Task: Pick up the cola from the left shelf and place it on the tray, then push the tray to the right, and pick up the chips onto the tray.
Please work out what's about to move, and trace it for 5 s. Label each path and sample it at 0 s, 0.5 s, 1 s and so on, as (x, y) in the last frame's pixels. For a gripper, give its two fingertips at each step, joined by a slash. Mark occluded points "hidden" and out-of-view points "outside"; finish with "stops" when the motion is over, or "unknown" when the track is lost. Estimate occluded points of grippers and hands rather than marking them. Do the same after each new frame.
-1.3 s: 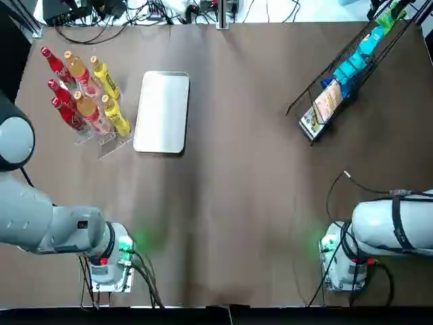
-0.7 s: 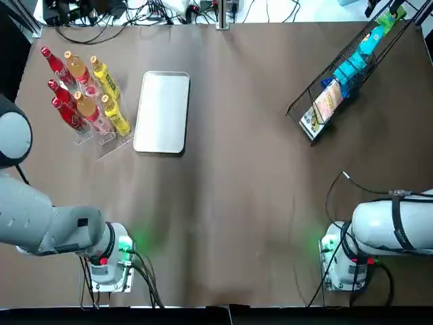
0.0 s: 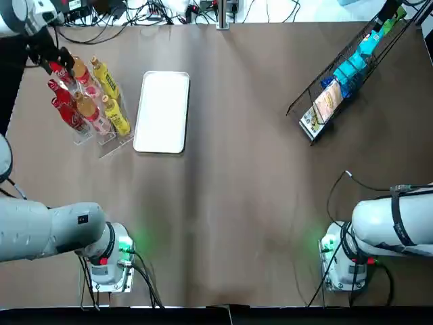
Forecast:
red cola bottle: (66, 99) (66, 99) (66, 99) (65, 96) (60, 85) (60, 71) (90, 57) (133, 72) (154, 88) (156, 92) (156, 92)
teal chips bag: (369, 43) (369, 43) (369, 44) (369, 42) (369, 34) (360, 27) (329, 27) (305, 28) (294, 32) (280, 37) (275, 42)
left gripper: (51, 74)/(72, 74) (51, 81)/(67, 79) (51, 88)/(62, 84) (50, 91)/(57, 85) (42, 77)/(50, 71) (41, 61)/(48, 55) (75, 46)/(83, 41) (122, 60)/(129, 55) (146, 76)/(153, 73) (141, 73)/(158, 71) (134, 82)/(153, 80)
right gripper: (375, 30)/(383, 26) (377, 33)/(383, 30) (378, 35)/(383, 34) (379, 35)/(383, 35) (379, 27)/(383, 26) (371, 20)/(375, 20) (339, 24)/(343, 24) (312, 28)/(315, 28) (299, 34)/(302, 33) (284, 39)/(287, 38) (279, 45)/(282, 43)

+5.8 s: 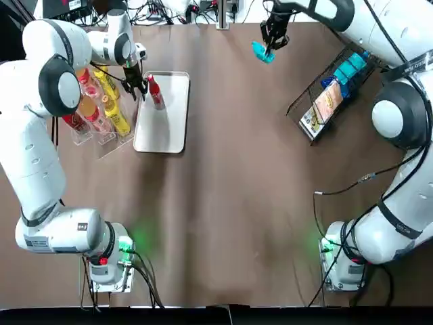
red cola bottle: (156, 92) (156, 92) (168, 94) (183, 97) (198, 100) (214, 104) (231, 107) stops
white rectangular tray: (162, 112) (162, 112) (173, 114) (187, 117) (203, 121) (218, 124) (234, 127) stops
teal chips bag: (262, 52) (265, 45) (268, 43) (270, 42) (266, 55) (258, 74) (250, 94) (250, 98) stops
left gripper: (135, 100)/(144, 100) (139, 104)/(142, 102) (151, 106)/(153, 104) (165, 108)/(167, 106) (178, 110)/(182, 108) (191, 111)/(197, 109) (204, 113)/(212, 110) (164, 74)/(180, 74) (124, 39)/(145, 40) (105, 30)/(127, 31) (88, 23)/(111, 22)
right gripper: (266, 55)/(269, 53) (269, 49)/(272, 48) (271, 47)/(274, 46) (273, 46)/(276, 45) (268, 58)/(271, 57) (259, 76)/(262, 75) (250, 94)/(253, 94) (250, 95)/(254, 98) (256, 87)/(261, 94) (276, 63)/(286, 69) (298, 39)/(312, 44)

